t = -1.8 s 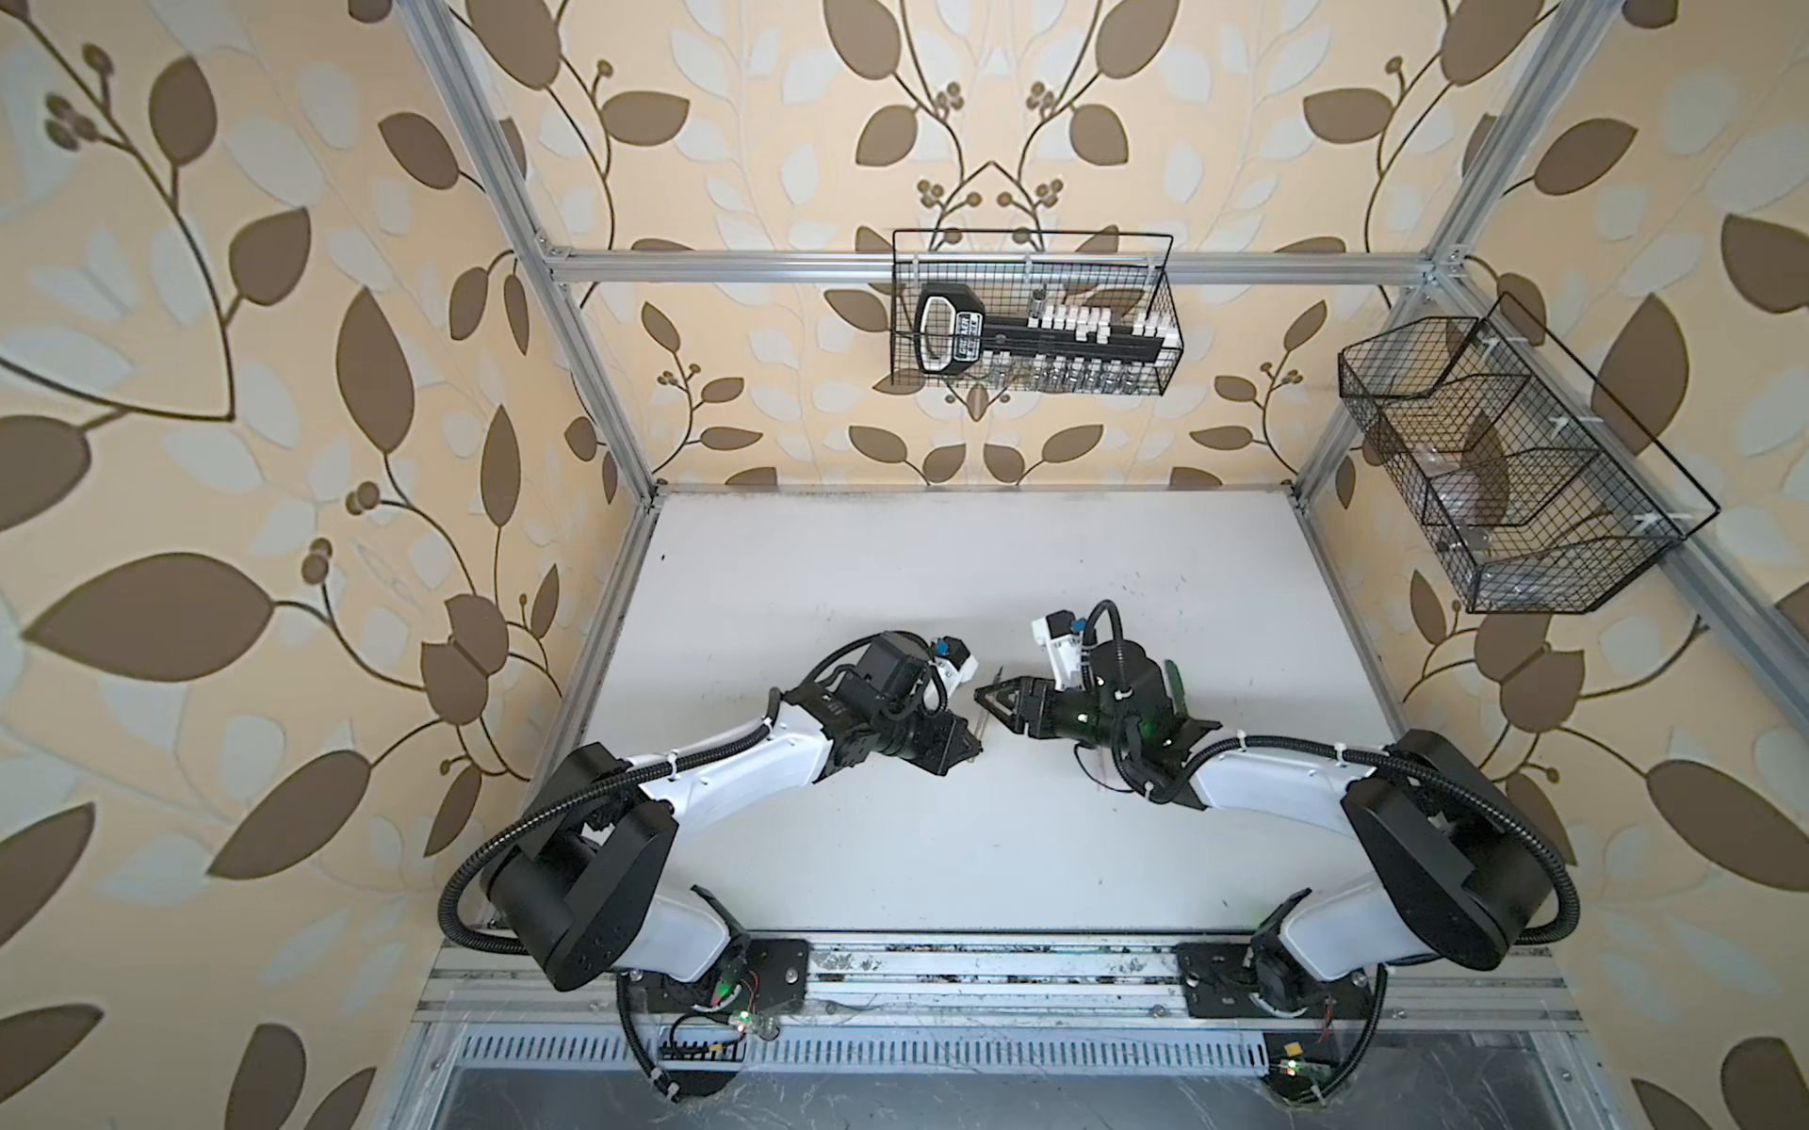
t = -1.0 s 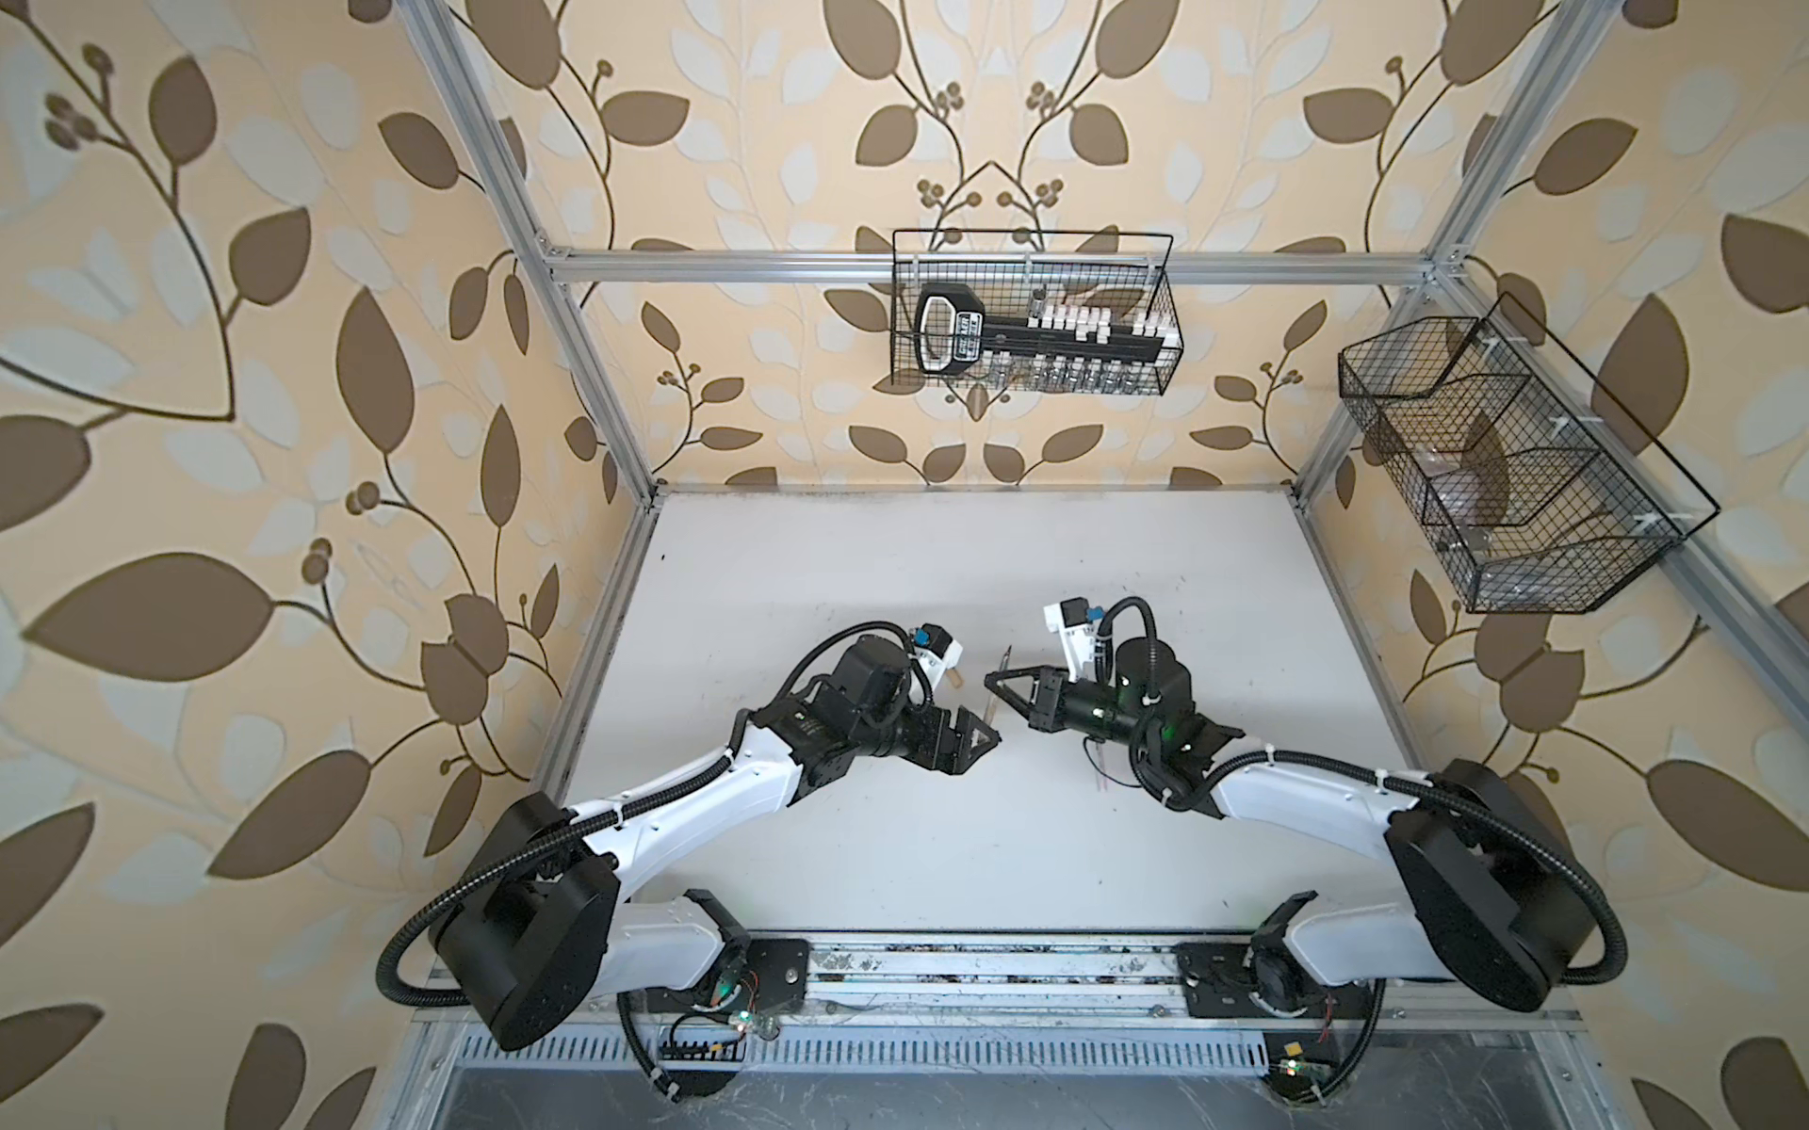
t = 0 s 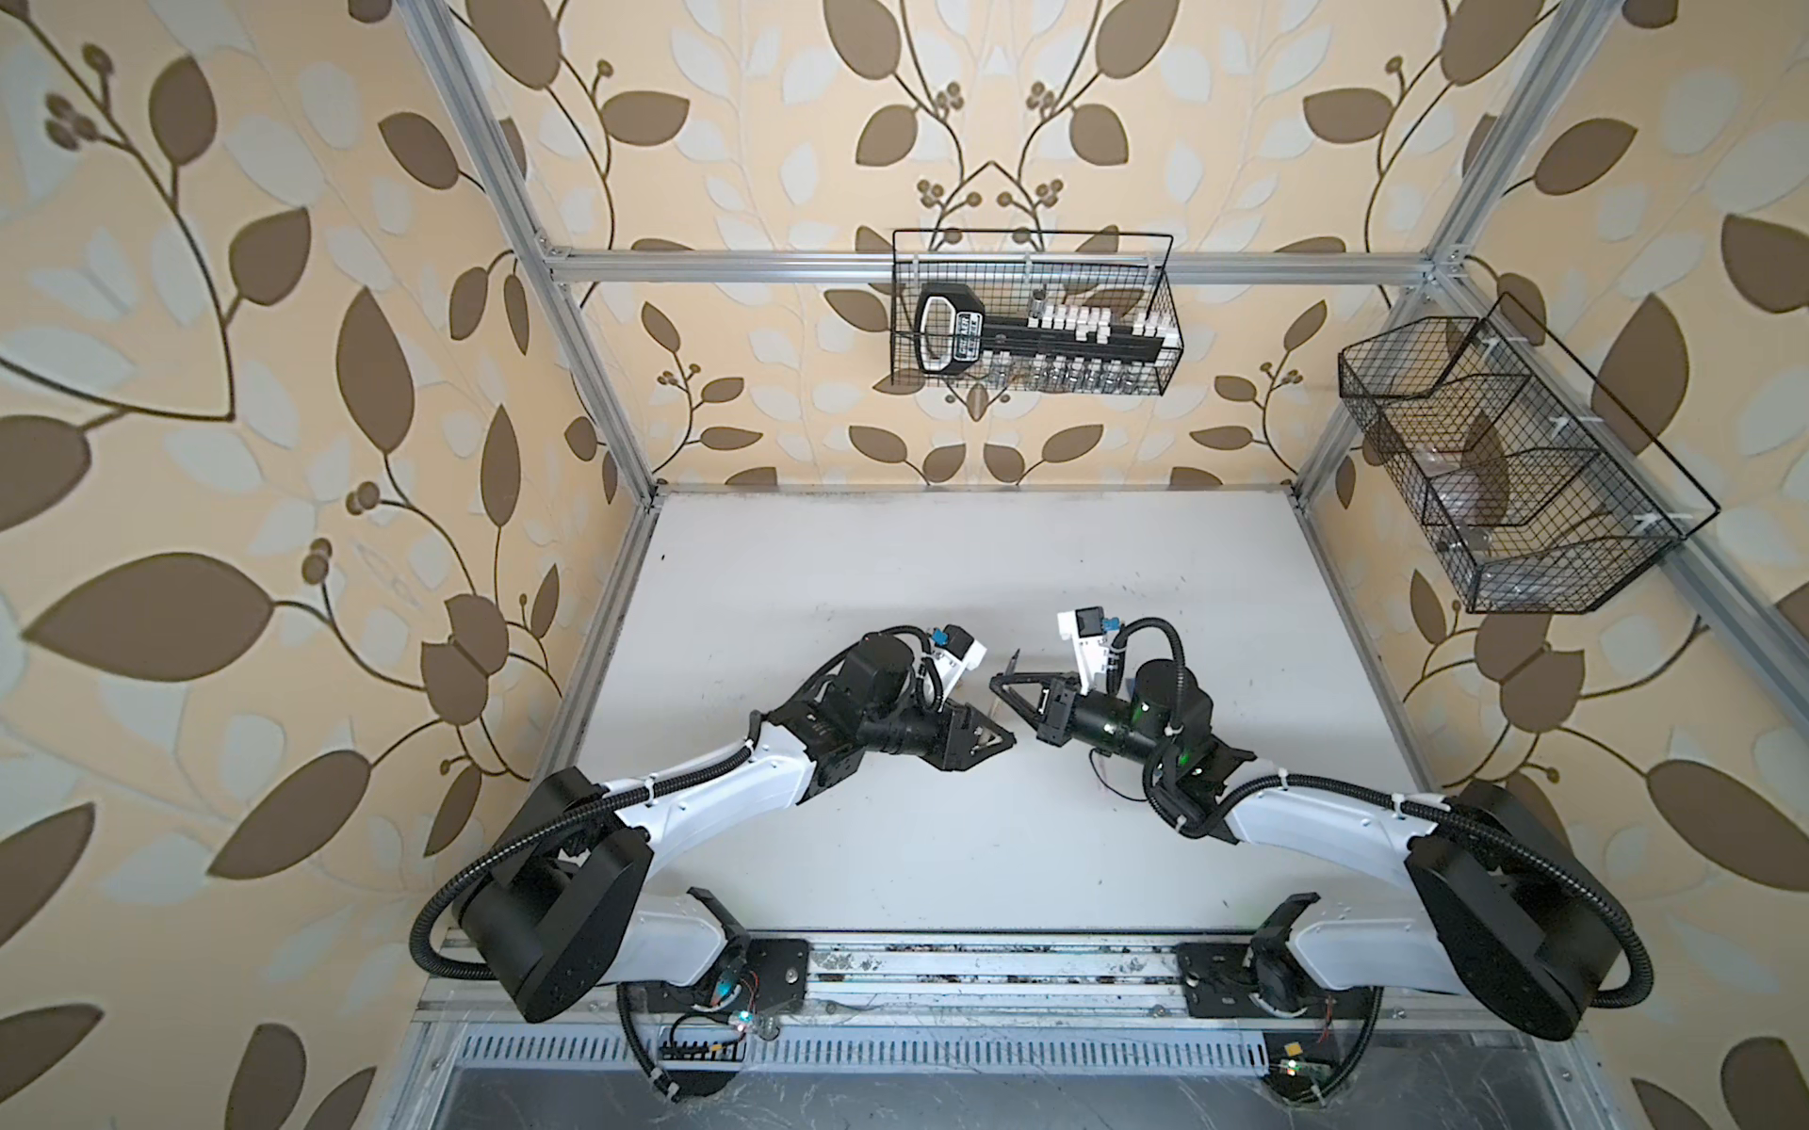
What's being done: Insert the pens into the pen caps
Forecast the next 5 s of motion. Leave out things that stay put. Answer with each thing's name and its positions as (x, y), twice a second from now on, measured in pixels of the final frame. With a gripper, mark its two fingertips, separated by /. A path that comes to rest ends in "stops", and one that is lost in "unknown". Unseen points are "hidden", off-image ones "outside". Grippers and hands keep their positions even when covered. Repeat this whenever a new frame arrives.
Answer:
tan pen: (1003, 695) (1002, 695) (1000, 695) (995, 698) (997, 698) (994, 700) (985, 701) (954, 694) (932, 697) (927, 707) (923, 709)
robot's left gripper: (996, 734)/(1012, 741) (996, 739)/(1008, 744) (995, 738)/(1009, 744) (1000, 739)/(1005, 742) (992, 737)/(1006, 744) (991, 735)/(1008, 743) (993, 736)/(997, 739) (952, 737)/(958, 741) (933, 741)/(939, 744) stops
robot's right gripper: (994, 682)/(995, 682) (993, 683)/(995, 682) (990, 686)/(991, 686) (988, 686)/(990, 686) (989, 690)/(991, 690) (986, 689)/(987, 688) (983, 690)/(985, 689) (1003, 595)/(1037, 588) (958, 655)/(992, 641) (933, 660)/(960, 648) (936, 669)/(957, 659)

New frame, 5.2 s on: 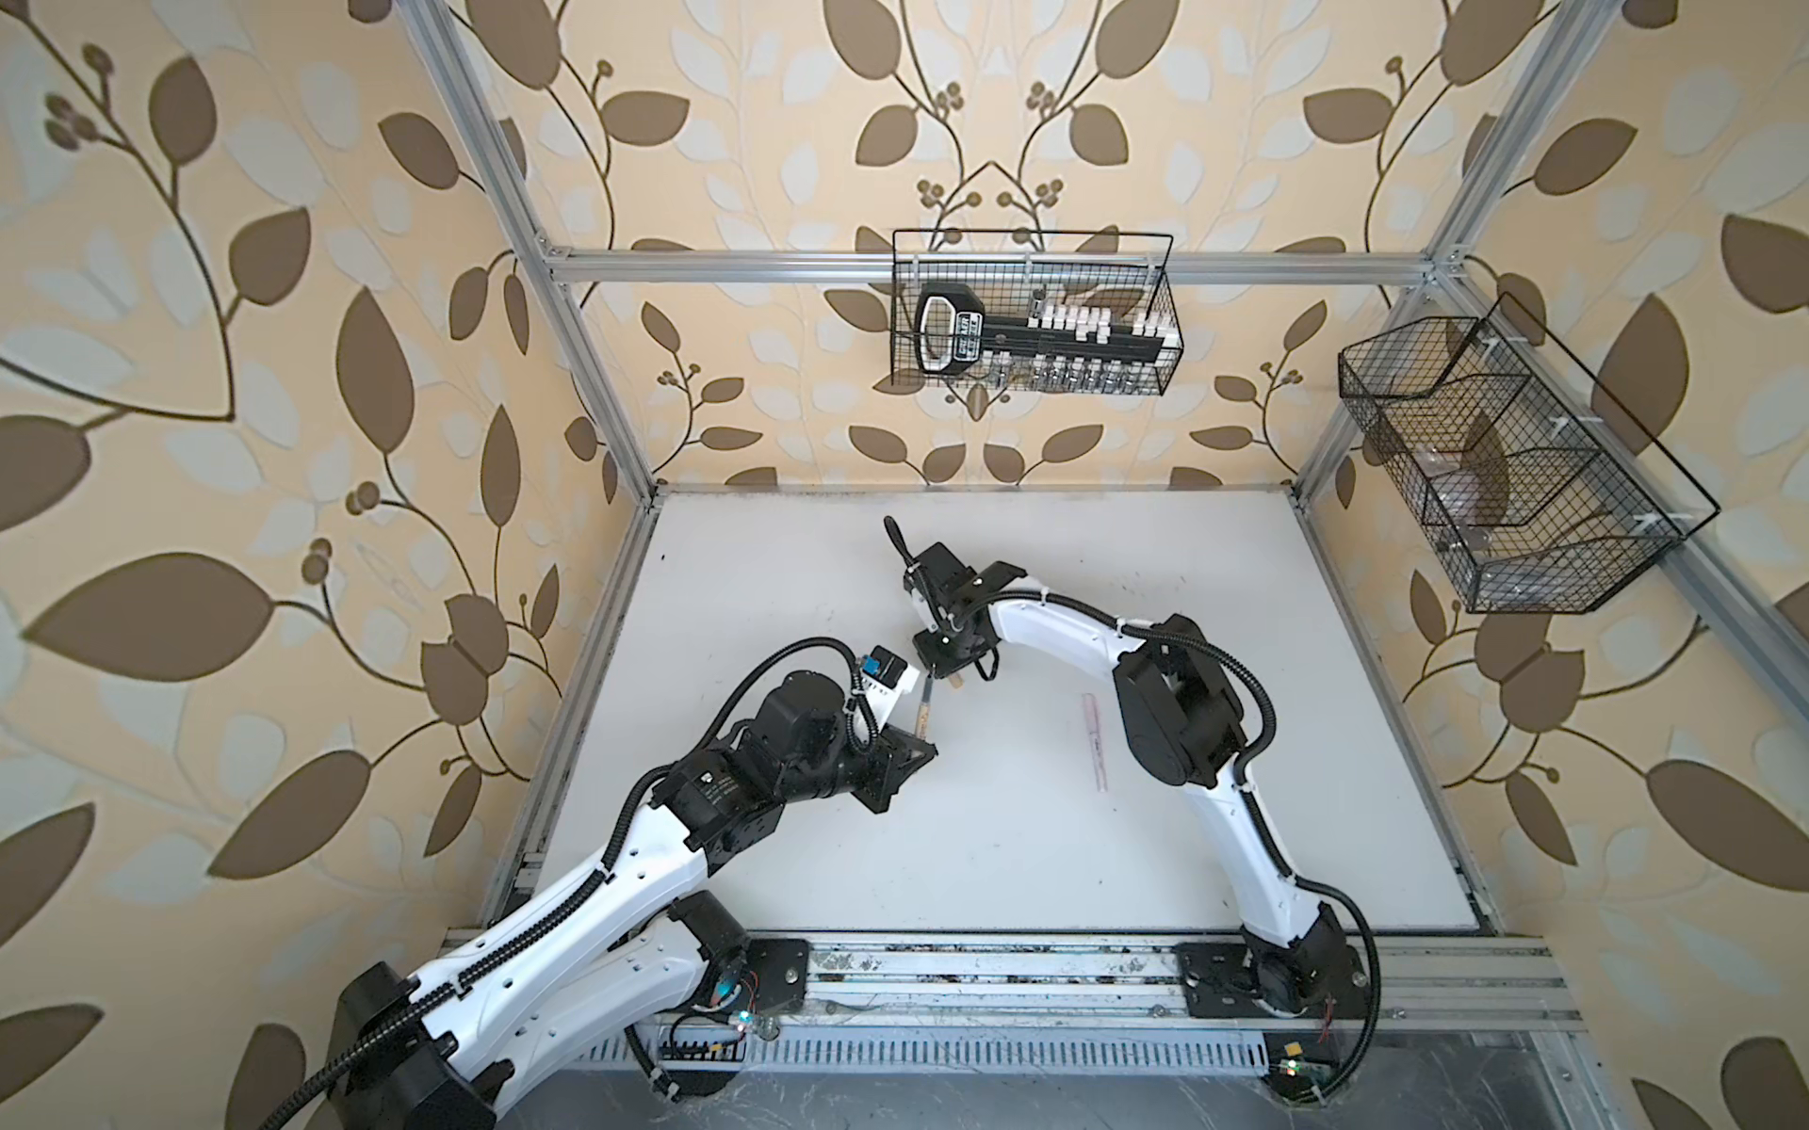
tan pen: (922, 709) (922, 709) (924, 709) (947, 720) (970, 713) (994, 706) (1007, 709) stops
tan pen cap: (953, 675) (950, 678) (969, 681) (1029, 678) (1032, 667) (1036, 657) stops
robot's left gripper: (925, 748)/(931, 752) (924, 749)/(930, 753) (926, 748)/(932, 752) (947, 754)/(953, 758) (975, 744)/(979, 748) (998, 743)/(1002, 747) (1010, 747)/(1013, 751) stops
robot's right gripper: (932, 664)/(950, 655) (943, 663)/(957, 655) (959, 667)/(967, 662) (1019, 663)/(1027, 661) (1036, 650)/(1041, 650) (1042, 629)/(1046, 629) (1040, 625)/(1043, 625) stops

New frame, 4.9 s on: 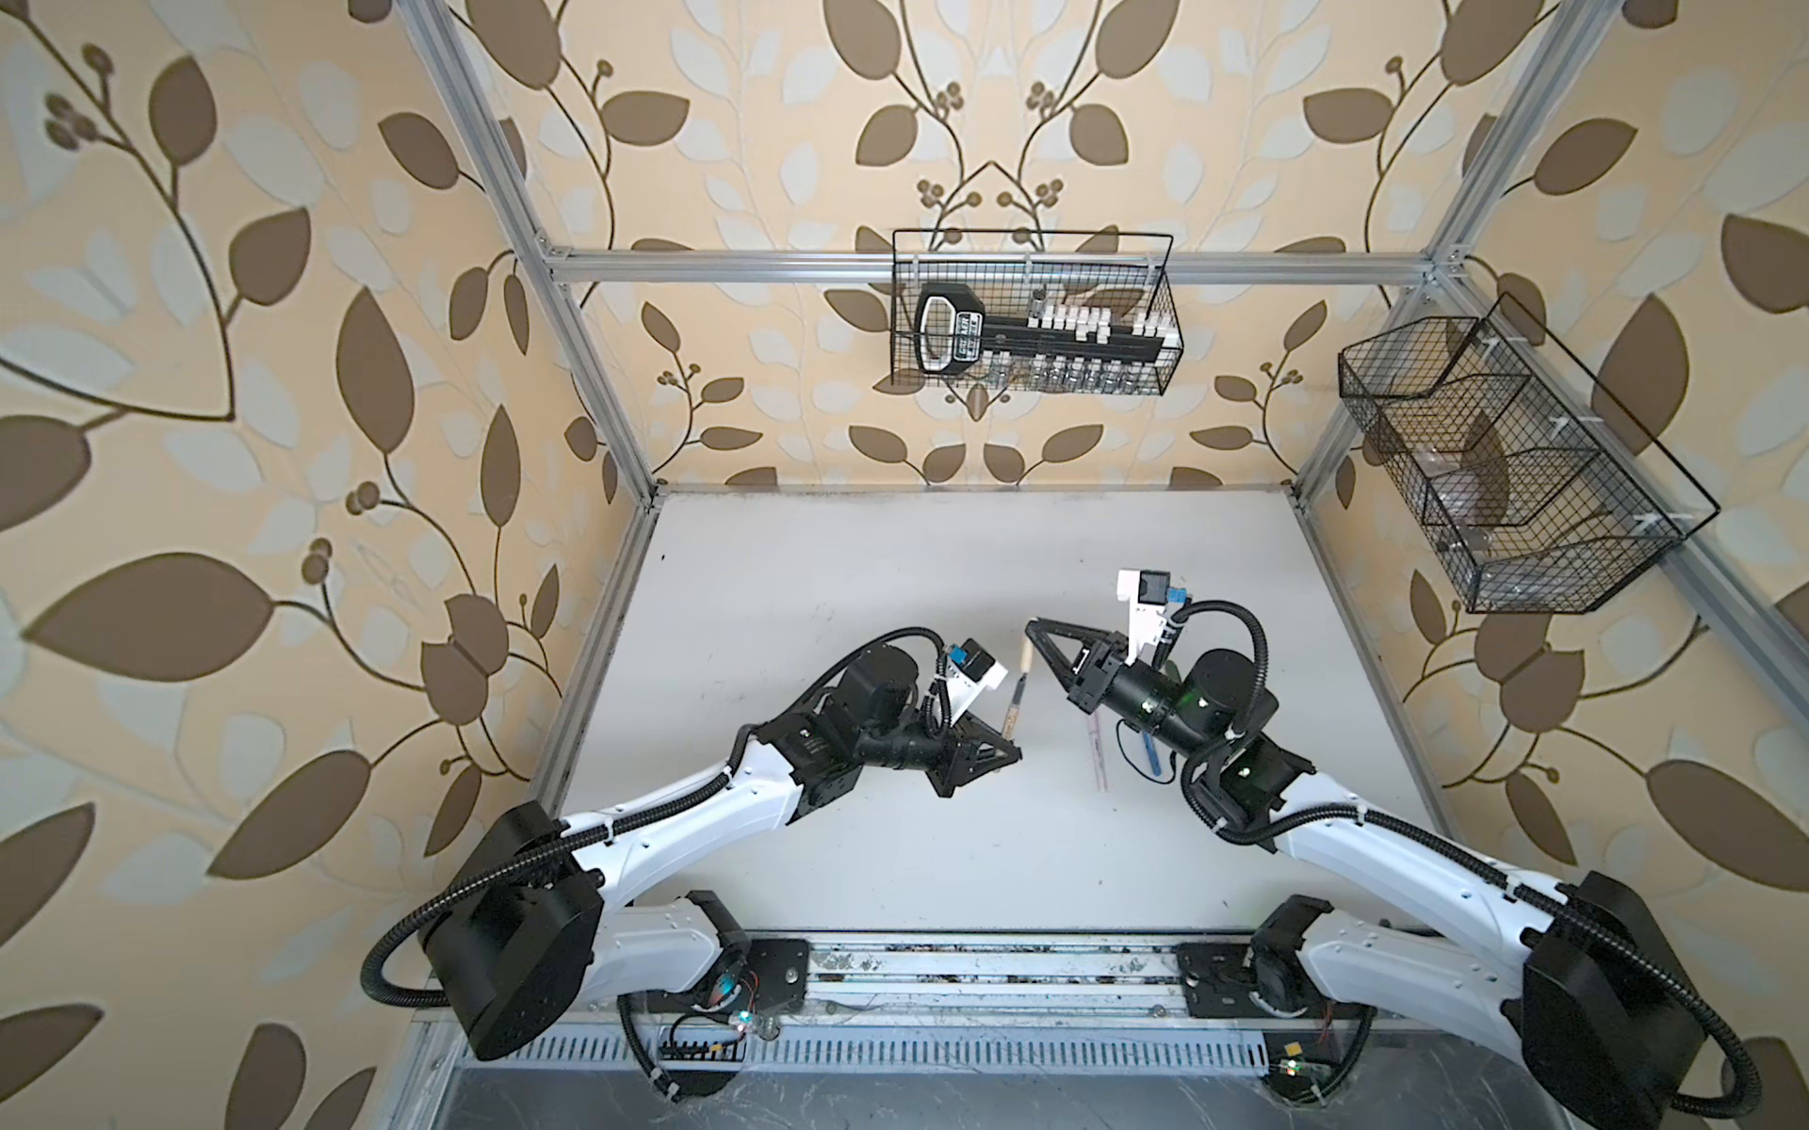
tan pen: (1012, 712) (1010, 712) (1008, 712) (1005, 710) (1010, 695) (1010, 689) (1009, 691) (1008, 685) (1005, 658) stops
tan pen cap: (1026, 653) (1024, 658) (1022, 664) (1016, 677) (1018, 665) (1016, 660) (1015, 663) (1015, 655) (1015, 627) stops
robot's left gripper: (1013, 750)/(1017, 754) (1010, 746)/(1013, 751) (1009, 747)/(1013, 752) (1006, 745)/(1010, 750) (1009, 727)/(1013, 732) (1009, 728)/(1013, 733) (1007, 731)/(1011, 736) (1002, 720)/(1007, 725) (1000, 685)/(1005, 690) (992, 660)/(997, 665) (1010, 689)/(1014, 694)
robot's right gripper: (1029, 626)/(1033, 625) (1028, 634)/(1032, 633) (1027, 638)/(1030, 636) (1020, 655)/(1024, 653) (1021, 671)/(1039, 658) (1013, 645)/(1029, 632) (1008, 653)/(1018, 644) (1007, 653)/(1010, 650) (1006, 628)/(1009, 625) (995, 607)/(999, 604) (1013, 651)/(1023, 634)

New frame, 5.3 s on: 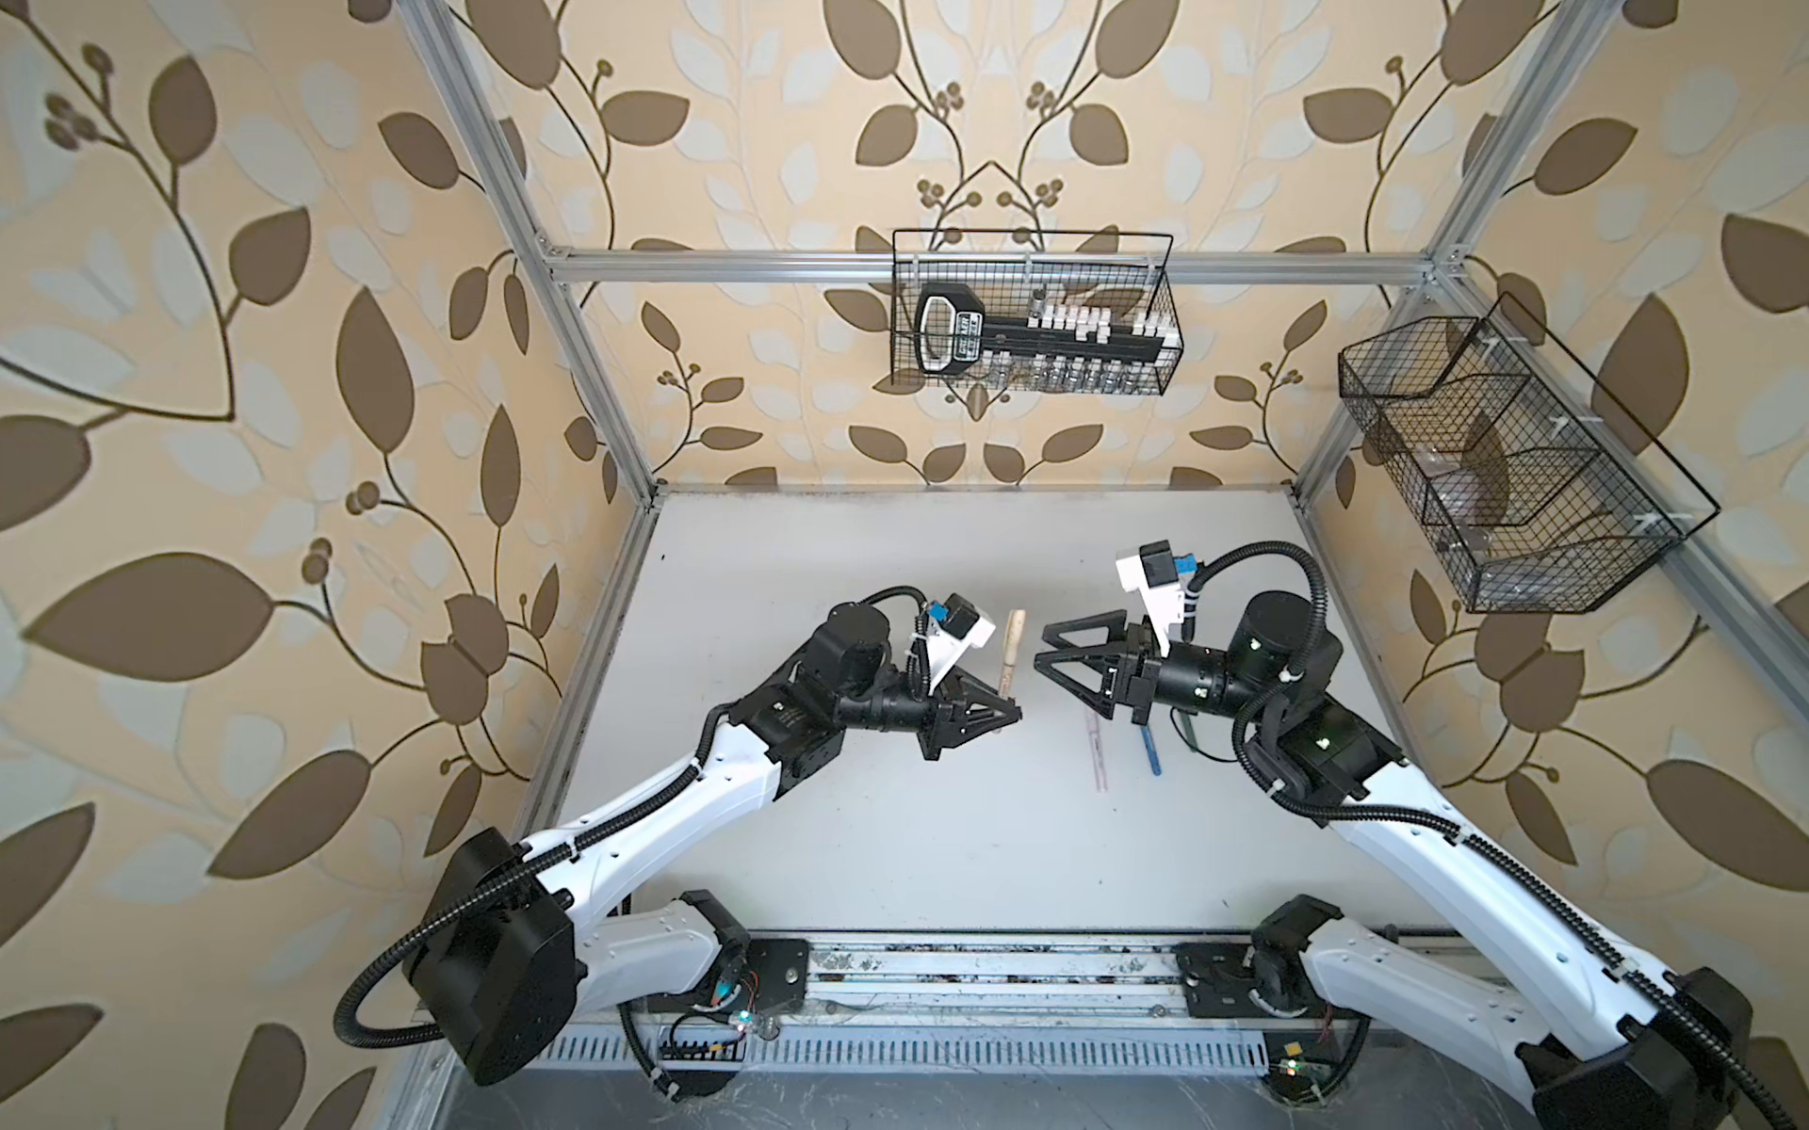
tan pen: (1009, 667) (1015, 672) (1018, 675) (1015, 672) (1017, 657) (1022, 650) (1031, 687) (1041, 734) (1053, 744) (1058, 745) (1040, 743)
tan pen cap: (1015, 633) (1020, 636) (1023, 641) (1020, 638) (1023, 623) (1037, 619) (1042, 656) (1045, 703) (1050, 713) (1048, 714) (1023, 709)
robot's left gripper: (1014, 708)/(1017, 713) (1021, 714)/(1023, 719) (1023, 718)/(1025, 723) (1016, 708)/(1020, 714) (1017, 685)/(1020, 690) (1017, 684)/(1020, 689) (945, 646)/(979, 682) (815, 683)/(886, 689) (767, 680)/(844, 678) (726, 672)/(802, 662) (700, 666)/(774, 651)
robot's right gripper: (1037, 660)/(1044, 635) (1020, 656)/(1026, 636) (1013, 641)/(1016, 632) (1012, 640)/(1013, 638) (1010, 626)/(1011, 624) (1028, 626)/(1028, 623) (1029, 643)/(1030, 642) (1039, 691)/(1042, 691) (1046, 709)/(1049, 709) (1045, 696)/(1059, 695) (1076, 656)/(1110, 652)

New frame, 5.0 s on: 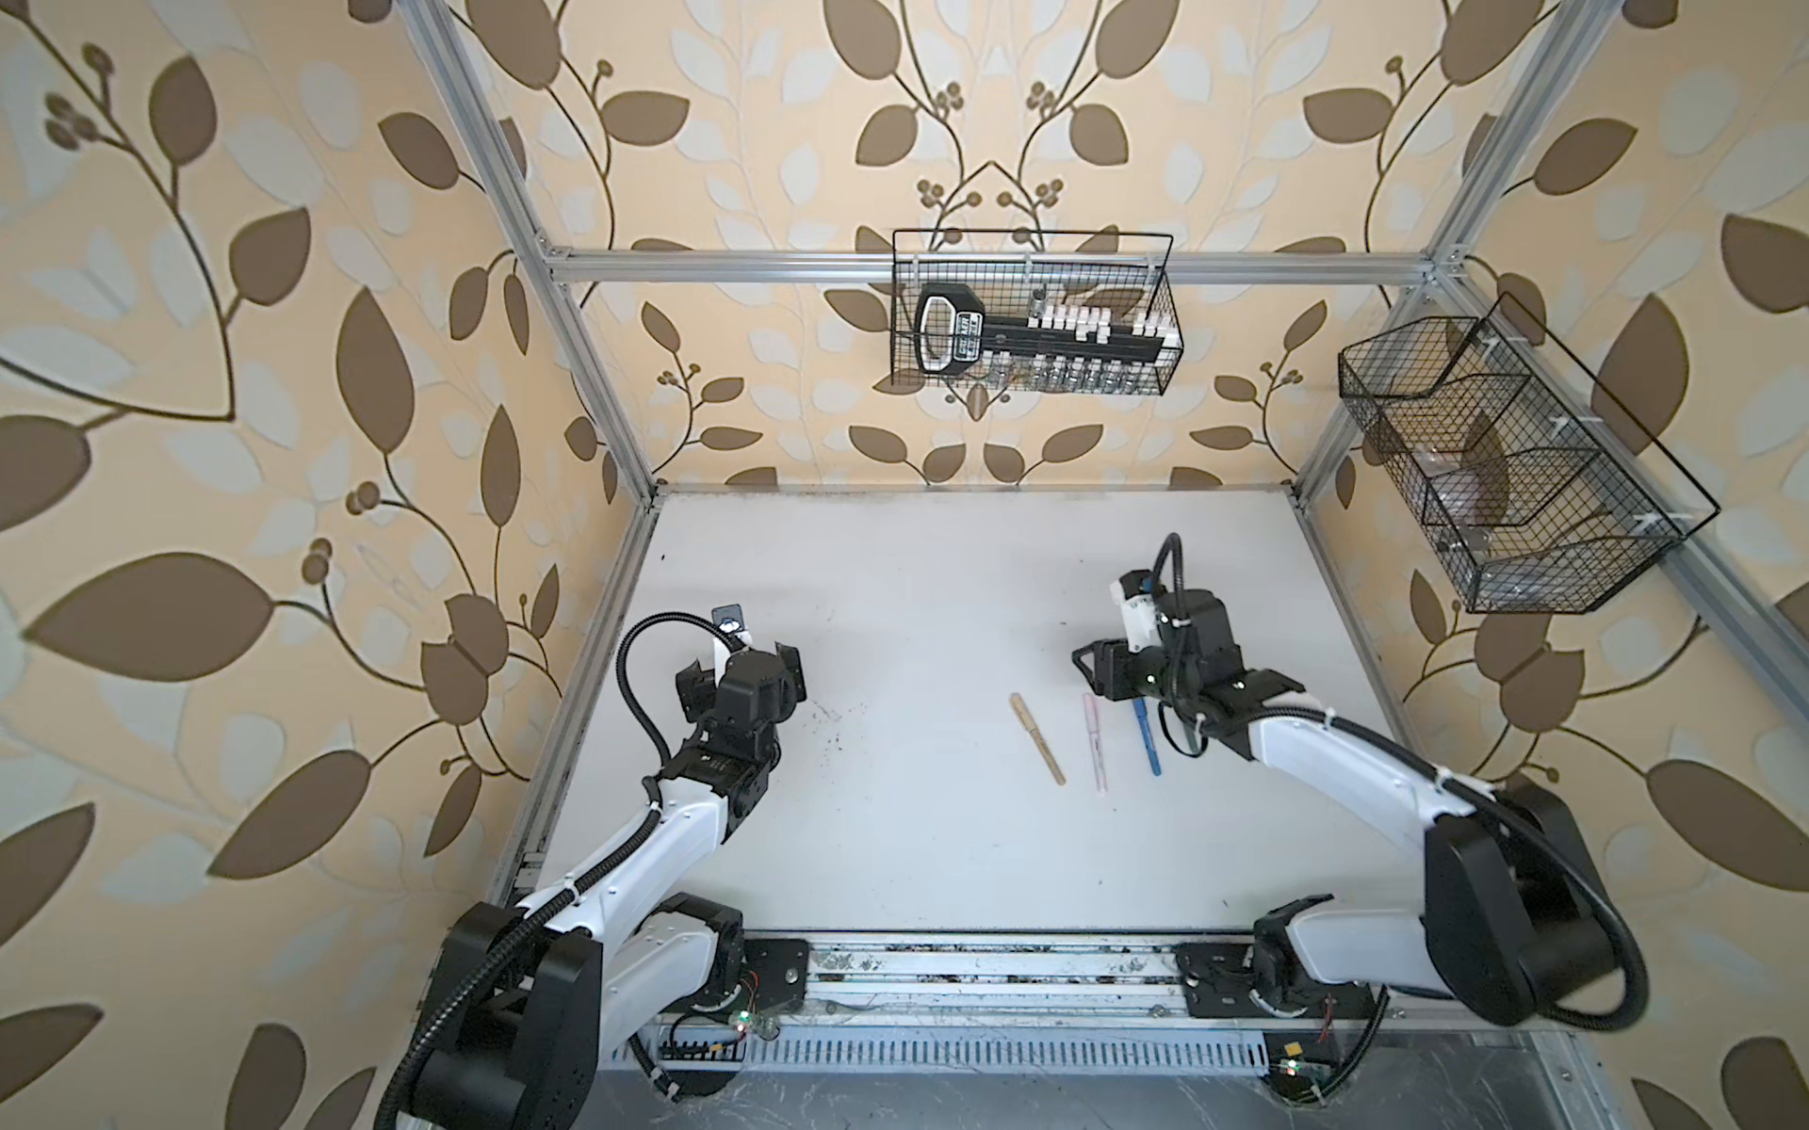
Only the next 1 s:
robot's right gripper: (1076, 656)/(1110, 652) (1190, 667)/(1256, 676) (1181, 665)/(1255, 669)

